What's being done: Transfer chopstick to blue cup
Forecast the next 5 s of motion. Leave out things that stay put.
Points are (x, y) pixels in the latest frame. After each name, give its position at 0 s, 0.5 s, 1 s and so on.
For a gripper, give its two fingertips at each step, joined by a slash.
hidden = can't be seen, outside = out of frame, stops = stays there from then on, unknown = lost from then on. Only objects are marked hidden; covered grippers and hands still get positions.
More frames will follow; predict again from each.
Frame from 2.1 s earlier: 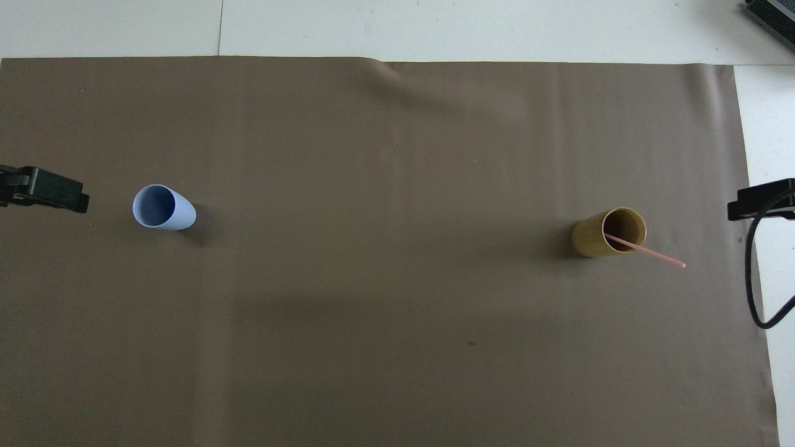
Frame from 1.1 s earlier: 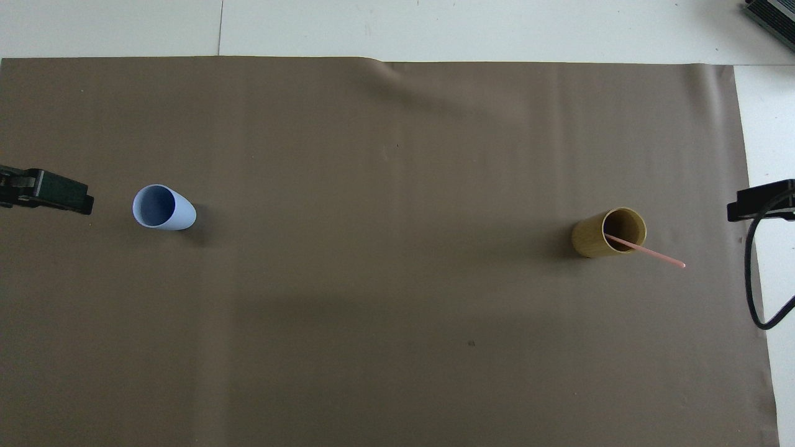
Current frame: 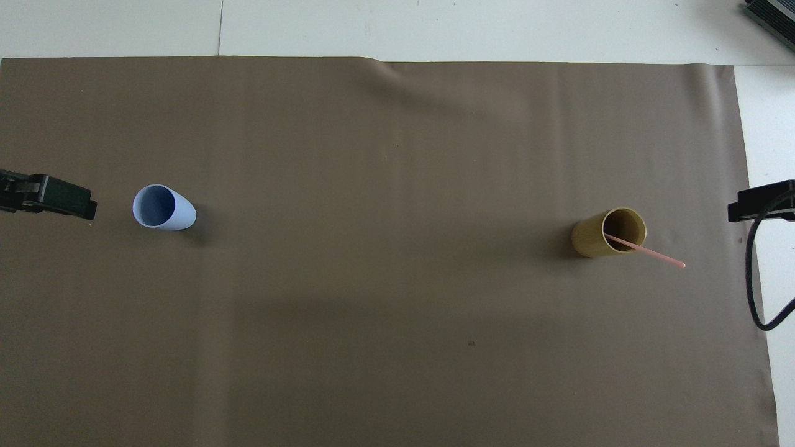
blue cup: (164, 207) (164, 207) (164, 207) (164, 207) (164, 207) (164, 207) (164, 207) (164, 207) (164, 207) (164, 209) (249, 214)
robot's left gripper: (83, 207)/(7, 201) (83, 208)/(7, 201) (84, 208)/(9, 201) (89, 212)/(15, 206) (105, 202)/(35, 197) (104, 197)/(45, 192) (138, 187)/(87, 182) (151, 198)/(104, 193) (152, 206)/(131, 204) (146, 205)/(144, 205) (228, 211)/(226, 211)
robot's right gripper: outside/(735, 212) outside/(735, 212) outside/(734, 213) outside/(726, 222) outside/(724, 231) outside/(723, 231) (794, 235)/(722, 233) stops

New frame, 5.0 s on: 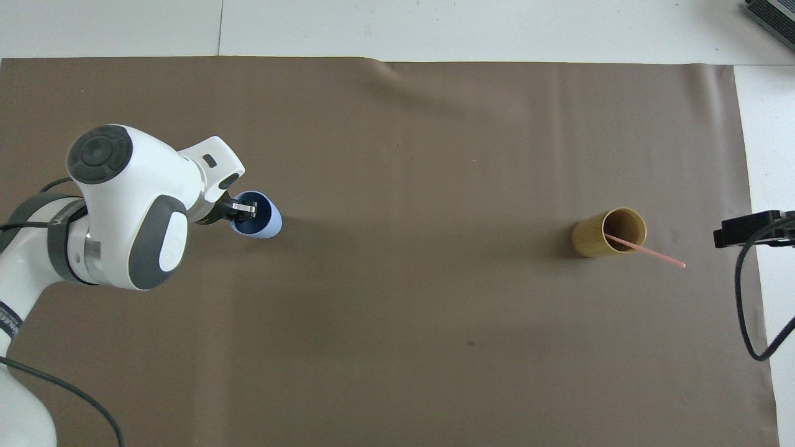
blue cup: (255, 215) (347, 244) (400, 271) stops
pink chopstick: (640, 248) (640, 248) (640, 248) (640, 248) (640, 248) (640, 248) (640, 248) (640, 248) (640, 249) (648, 250) (666, 253)
robot's left gripper: (237, 213)/(235, 212) (346, 245)/(344, 245) (381, 269)/(378, 269) (390, 266)/(355, 265) (293, 250)/(235, 245) (175, 198)/(107, 192) (80, 213)/(2, 208) (77, 222)/outside (74, 224)/outside stops
robot's right gripper: (792, 238)/(721, 238) (793, 238)/(721, 239) (792, 238)/(721, 239) (788, 237)/(718, 243) (750, 234)/(688, 250) (694, 233)/(645, 257) (681, 248)/(640, 277) (686, 266)/(664, 283) (676, 275)/(670, 280) (675, 275)/(673, 276) (706, 285)/(704, 286)

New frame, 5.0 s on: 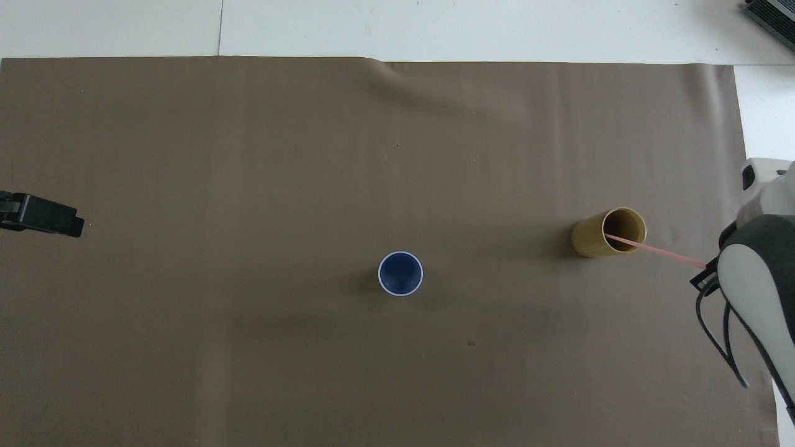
pink chopstick: (662, 252) (696, 264) (611, 272) (512, 284) (427, 284) hidden hidden hidden (389, 298) stops
robot's right gripper: (701, 283)/(700, 285) (756, 304)/(754, 305) (648, 319)/(646, 320) (530, 338)/(528, 338) (425, 331)/(423, 330) (394, 332)/(392, 331) (389, 315)/(387, 314) (388, 304)/(386, 303) (401, 310)/(375, 288) (461, 296)/(407, 261) (576, 240)/(510, 225)

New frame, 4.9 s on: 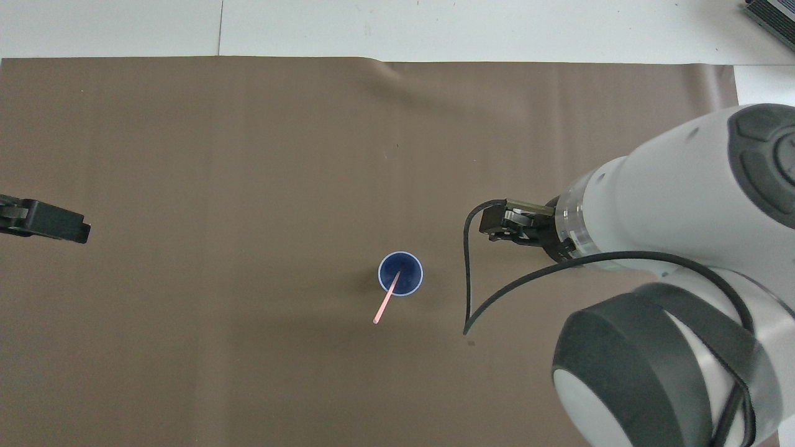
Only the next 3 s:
robot's right gripper: (556, 252)/(492, 233) (609, 221)/(539, 205) (712, 214)/(638, 186) outside/(720, 231) (791, 236)/(720, 227) (794, 225)/(721, 223) outside/(722, 220)

